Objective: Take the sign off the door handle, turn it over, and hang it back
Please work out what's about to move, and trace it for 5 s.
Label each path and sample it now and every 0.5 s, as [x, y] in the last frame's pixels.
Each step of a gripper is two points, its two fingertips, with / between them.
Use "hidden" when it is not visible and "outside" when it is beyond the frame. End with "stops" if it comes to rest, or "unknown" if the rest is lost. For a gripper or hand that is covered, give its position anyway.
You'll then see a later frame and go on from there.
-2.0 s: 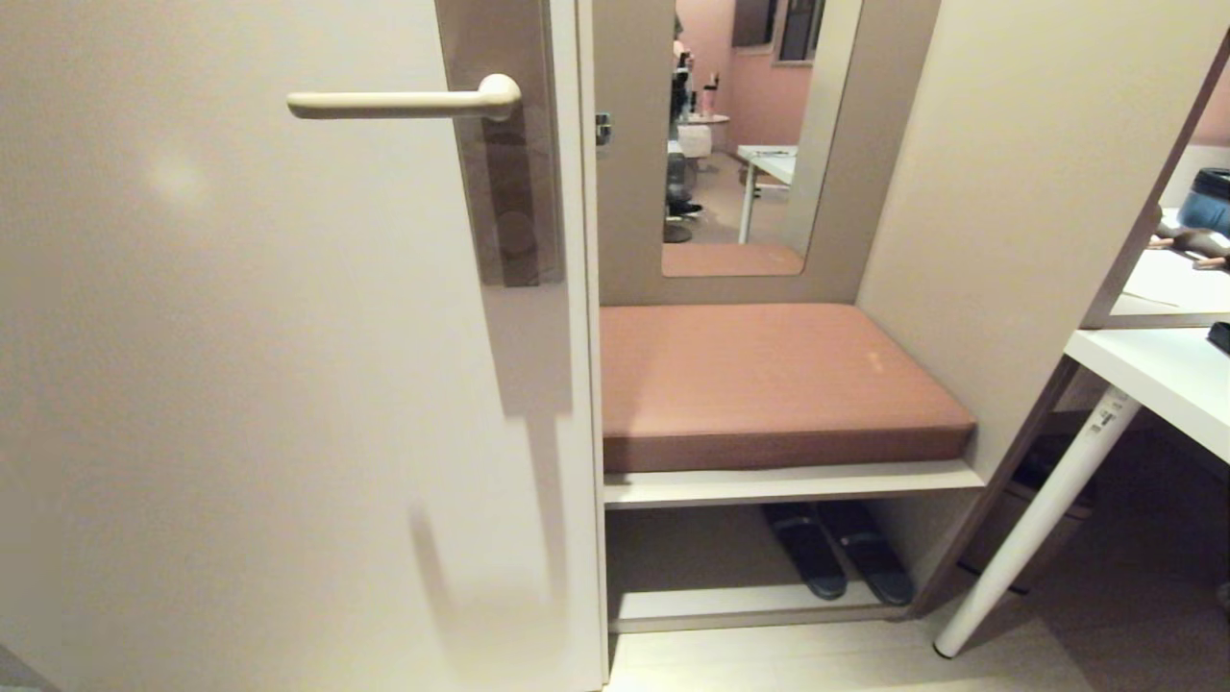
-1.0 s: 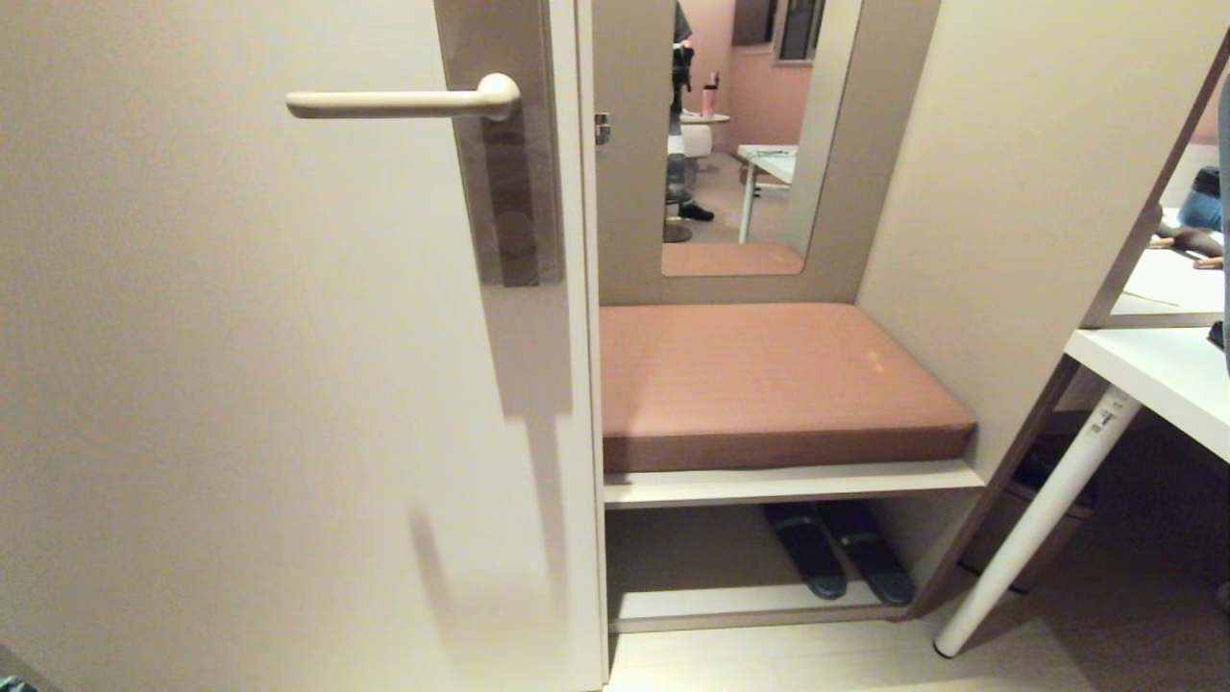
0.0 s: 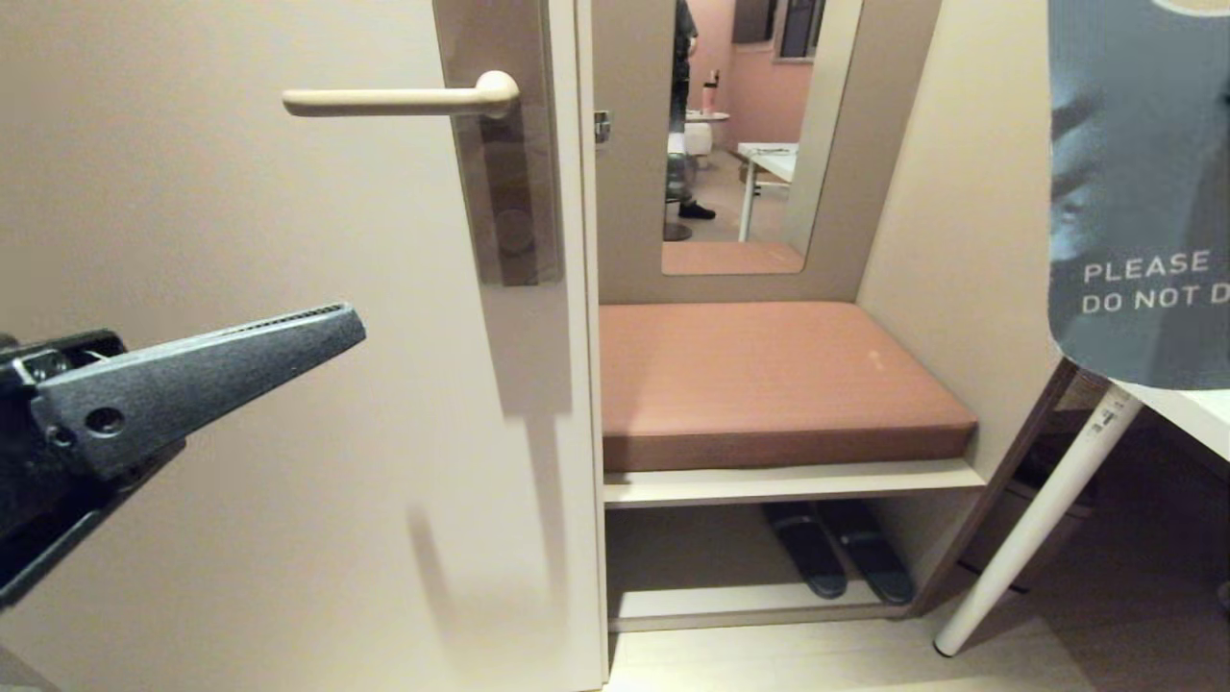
blue and white door hanger sign: [1163, 150] [1036, 118] [894, 136] [830, 151] [798, 160] [756, 172] [686, 179] [633, 179] [584, 192] [563, 202] [565, 201]
robot's left gripper: [363, 340]/[363, 341] [489, 348]/[490, 349] [597, 376]/[621, 403] [624, 382]/[689, 449] [641, 372]/[730, 474] [645, 394]/[742, 531] [647, 368]/[750, 495] [656, 337]/[765, 442] [658, 340]/[768, 446] [656, 342]/[764, 453] [674, 362]/[718, 406]
robot's right gripper: [1203, 81]/[1198, 81] [1027, 30]/[1022, 32] [872, 151]/[869, 151] [816, 163]/[814, 163] [796, 166]/[794, 166] [756, 166]/[753, 165] [692, 163]/[691, 163] [640, 173]/[640, 173] [597, 204]/[598, 203] [587, 214]/[587, 213] [587, 213]/[588, 212]

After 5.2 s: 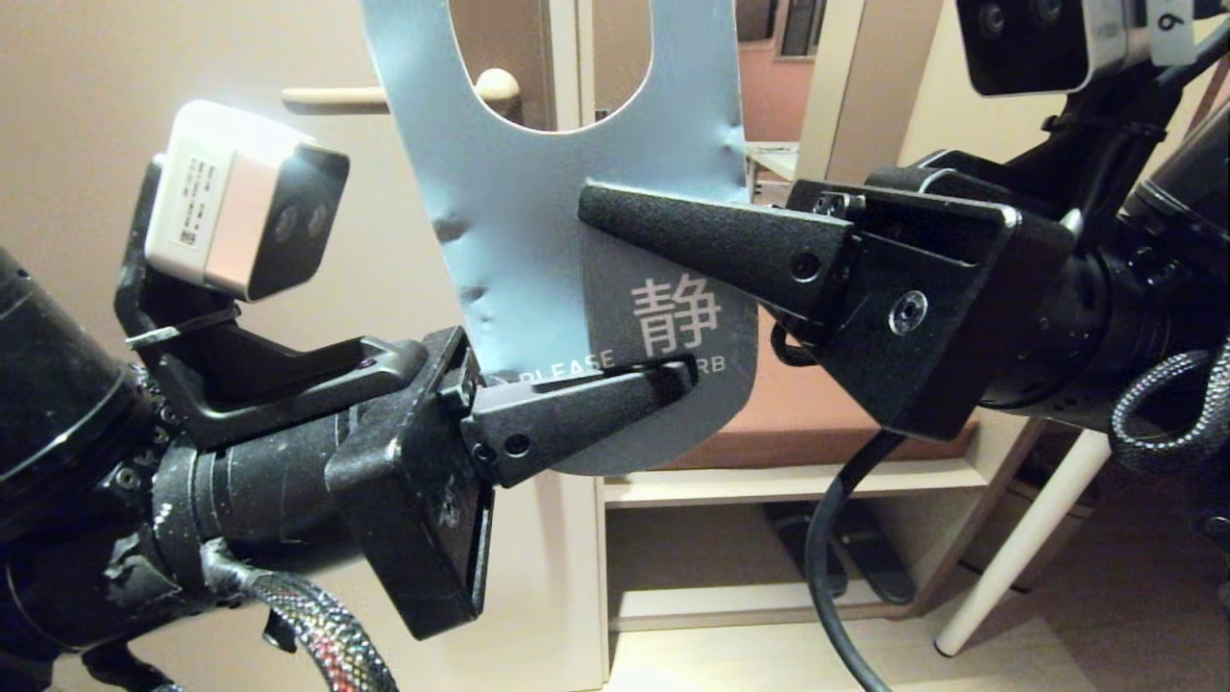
blue and white door hanger sign: [567, 200] [557, 200] [548, 200] [503, 209] [412, 226] [323, 230] [259, 219] [246, 243] [243, 263] [235, 271] [217, 281]
robot's left gripper: [693, 379]/[696, 383] [689, 376]/[692, 379] [688, 377]/[691, 380] [631, 378]/[633, 381] [544, 384]/[546, 386] [479, 386]/[480, 388] [420, 360]/[421, 362] [400, 379]/[402, 381] [397, 395]/[398, 396] [388, 401]/[389, 403] [372, 405]/[373, 406]
robot's right gripper: [588, 213]/[589, 212] [587, 216]/[589, 212] [586, 205]/[602, 190] [601, 187]/[635, 185] [718, 156]/[724, 167] [859, 231]/[858, 225] [999, 313]/[1000, 313] [1117, 512]/[1118, 511] [1196, 660]/[1198, 659] outside outside

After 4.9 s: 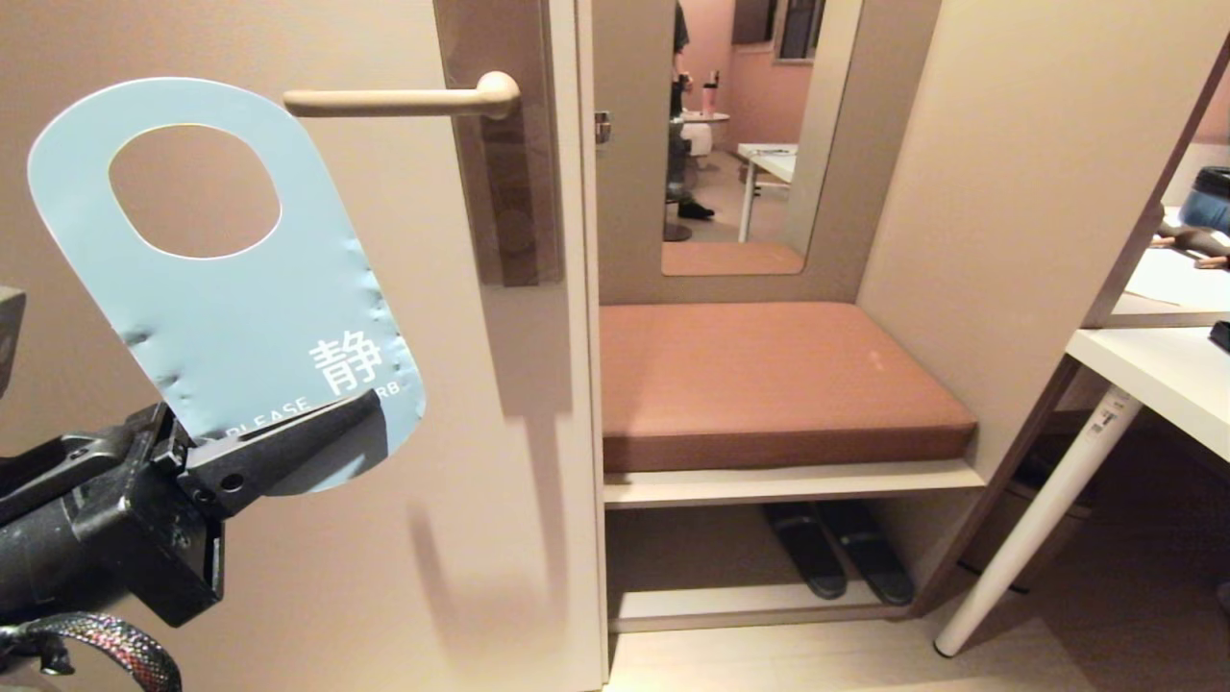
blue and white door hanger sign: [229, 284] [184, 270] [163, 241] [195, 203] [224, 184] [243, 174] [256, 174] [266, 175] [281, 175] [301, 177] [323, 175]
robot's left gripper: [380, 409]/[382, 411] [333, 385]/[335, 386] [278, 350]/[281, 351] [289, 286]/[292, 287] [313, 274]/[316, 275] [321, 267]/[324, 267] [327, 263]/[330, 264] [335, 264]/[338, 265] [345, 264]/[348, 264] [363, 266]/[366, 266] [391, 266]/[394, 267]

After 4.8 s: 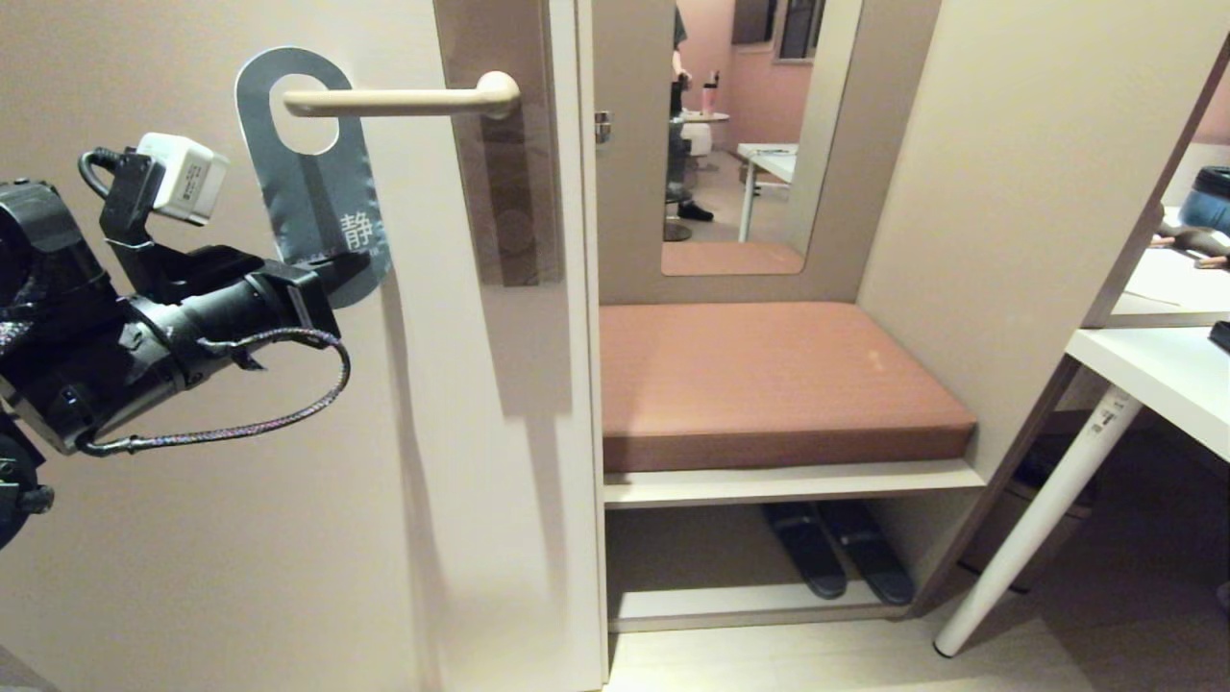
blue and white door hanger sign: [313, 177] [339, 173] [373, 173] [405, 187] [424, 190] [439, 190] [439, 189] [435, 187] [416, 185] [427, 188] [441, 190]
robot's left gripper: [377, 266]/[379, 267] [404, 265]/[406, 266] [433, 267]/[436, 267] [455, 278]/[458, 279] [479, 286]/[482, 287] [499, 285]/[502, 287] [501, 285]/[504, 286] [501, 285]/[504, 286] [462, 273]/[465, 274] [464, 275]/[467, 277] [482, 279]/[485, 280]

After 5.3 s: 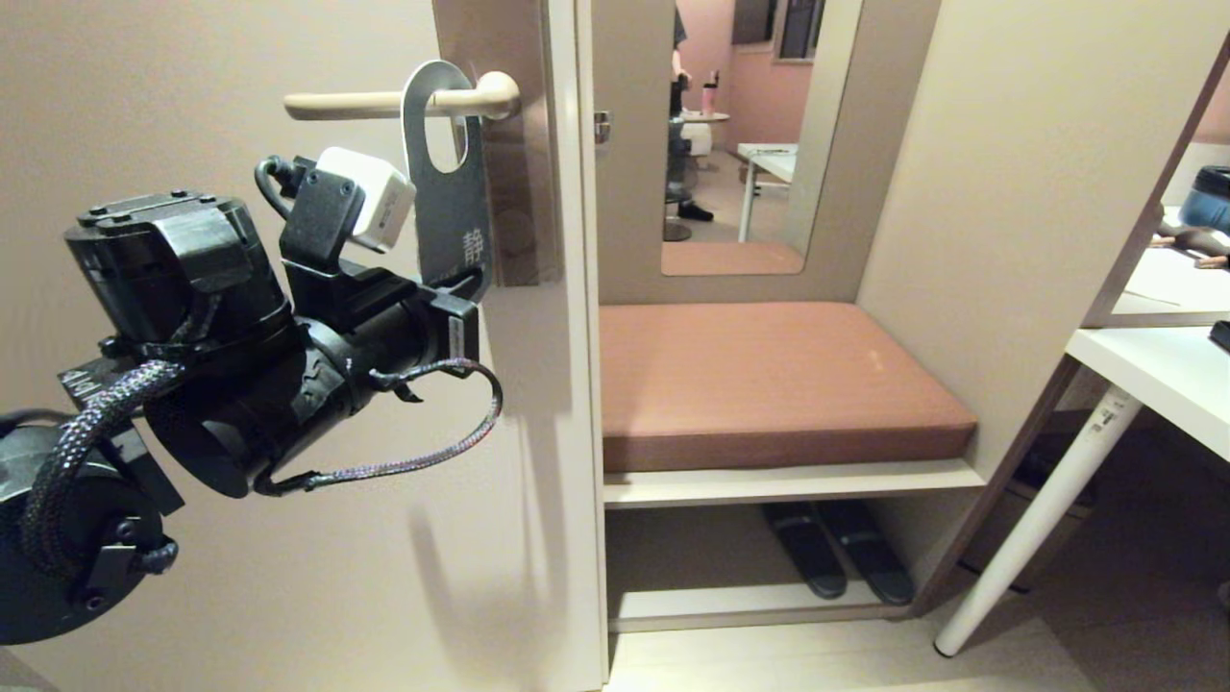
robot's left gripper: [490, 282]/[493, 283] [499, 288]/[503, 290] [499, 289]/[505, 291] [467, 271]/[535, 295] [424, 279]/[523, 315] [333, 303]/[451, 345] [322, 304]/[425, 338] [382, 276]/[389, 278] [418, 251]/[421, 251] [450, 235]/[453, 236] [474, 228]/[476, 228]

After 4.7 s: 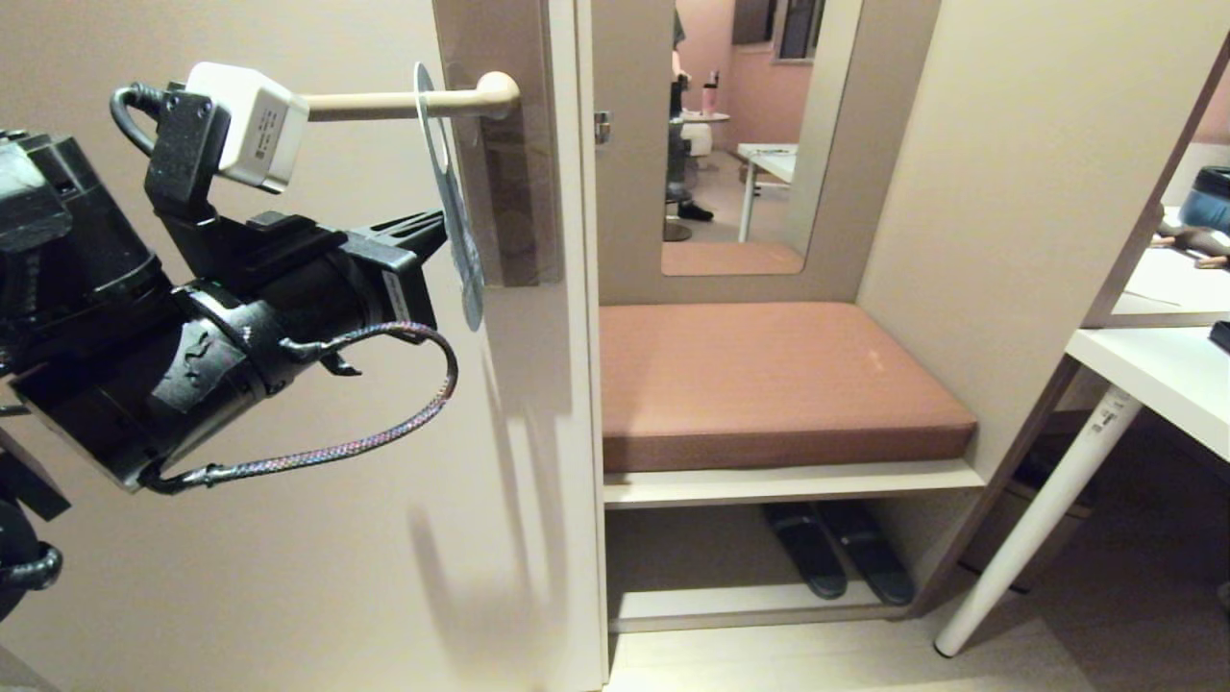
blue and white door hanger sign: [450, 194] [469, 191] [488, 188] [505, 185] [500, 186] stops
robot's left gripper: [460, 231]/[462, 232] [485, 231]/[488, 231] [502, 225]/[505, 226] [534, 214]/[536, 215] [548, 208]/[551, 209] [548, 207]/[550, 208] [518, 244]/[520, 245] [433, 284]/[435, 285] [333, 347]/[335, 347] [245, 418]/[248, 419] [190, 530]/[193, 530]

